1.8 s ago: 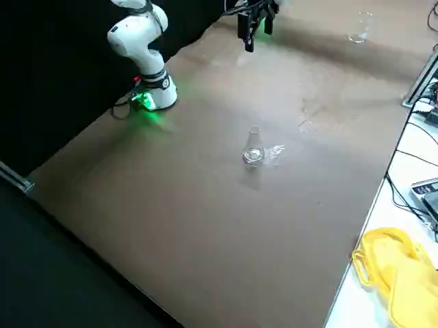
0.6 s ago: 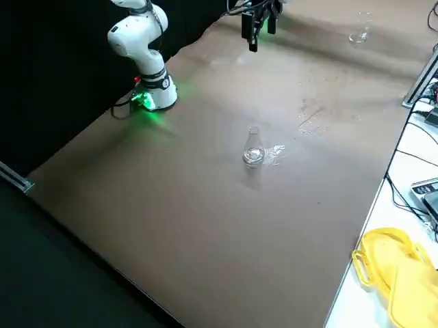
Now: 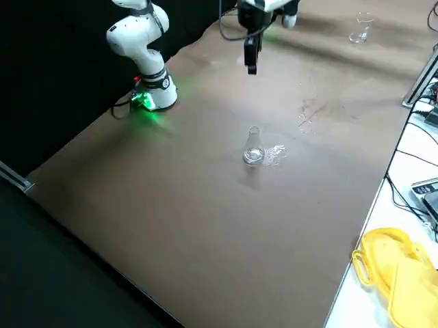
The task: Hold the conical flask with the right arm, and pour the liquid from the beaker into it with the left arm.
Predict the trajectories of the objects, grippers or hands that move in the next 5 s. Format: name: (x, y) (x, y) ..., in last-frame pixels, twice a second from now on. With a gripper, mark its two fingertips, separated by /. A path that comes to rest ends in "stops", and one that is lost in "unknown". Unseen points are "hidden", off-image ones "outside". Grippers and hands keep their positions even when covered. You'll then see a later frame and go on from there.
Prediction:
left gripper: (252, 74)/(257, 53) (248, 101)/(247, 82) (244, 128)/(237, 111) (248, 136)/(236, 120) (253, 142)/(236, 126) (256, 143)/(237, 128) (258, 142)/(239, 128) (260, 140)/(240, 128) (262, 138)/(243, 127) (263, 136)/(245, 126) (264, 134)/(248, 125)
right gripper: outside outside (360, 8)/(378, 14) (358, 14)/(376, 20) (355, 21)/(374, 27) (353, 26)/(372, 32) (351, 30)/(371, 36) (349, 34)/(369, 39) (348, 36)/(369, 41) stops

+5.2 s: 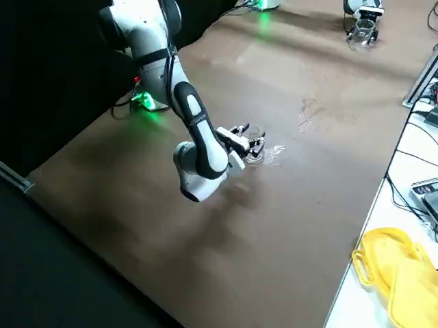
glass conical flask: (254, 148) (254, 148) (254, 147) (255, 146) (258, 143) (264, 133) (271, 123) (285, 105) (299, 88) (309, 75) (318, 62)
glass beaker: (361, 36) (363, 36) (363, 31) (363, 24) (362, 19) (359, 19) (355, 20) (352, 21) (348, 22) (345, 24) (341, 26)
left gripper: (265, 133)/(248, 124) (264, 133)/(250, 125) (264, 132)/(252, 125) (264, 130)/(254, 125) (267, 126)/(258, 121) (275, 116)/(266, 110) (282, 105)/(273, 99) (297, 87)/(288, 82) (311, 71)/(303, 65) (320, 60)/(313, 55) (330, 49)/(323, 44)
right gripper: (348, 39)/(369, 44) (350, 38)/(370, 44) (351, 34)/(370, 40) (352, 27)/(371, 33) (351, 22)/(370, 29) (347, 22)/(366, 30) (343, 22)/(362, 30) (340, 23)/(360, 32) (338, 25)/(358, 33) (334, 27)/(355, 34) (330, 28)/(352, 35)

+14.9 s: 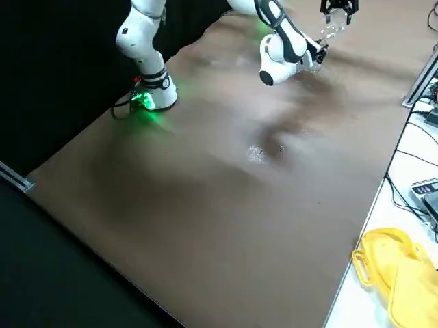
glass conical flask: (315, 57) (314, 57) (314, 57) (312, 65) (311, 75) (308, 85) (290, 106) (271, 126) (259, 140) (256, 142) (253, 144)
glass beaker: (333, 24) (333, 24) (334, 22) (344, 18) (359, 13) (372, 9) (370, 17) (368, 24) (367, 29) stops
left gripper: (328, 45)/(321, 40) (327, 46)/(320, 40) (326, 45)/(319, 40) (325, 51)/(318, 46) (324, 60)/(317, 55) (322, 70)/(315, 65) (302, 89)/(294, 84) (282, 108)/(273, 103) (269, 121)/(258, 115) (267, 126)/(253, 118) (265, 131)/(247, 121)
right gripper: (328, 23)/(348, 24) (327, 23)/(348, 24) (326, 22)/(347, 25) (335, 18)/(356, 22) (348, 13)/(369, 18) (360, 9)/(382, 15) (358, 18)/(379, 23) (356, 26)/(376, 30) (354, 31)/(374, 35) stops

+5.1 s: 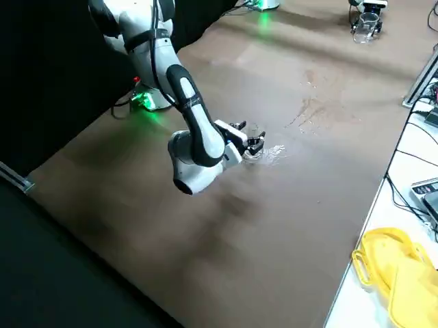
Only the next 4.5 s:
left gripper: (264, 133)/(246, 122) (259, 124)/(240, 114) (254, 115)/(234, 105) (258, 114)/(255, 94) (264, 90)/(268, 69) (271, 61)/(279, 40) (272, 44)/(285, 24) (267, 47)/(282, 26) (263, 45)/(280, 24) (261, 42)/(279, 21)

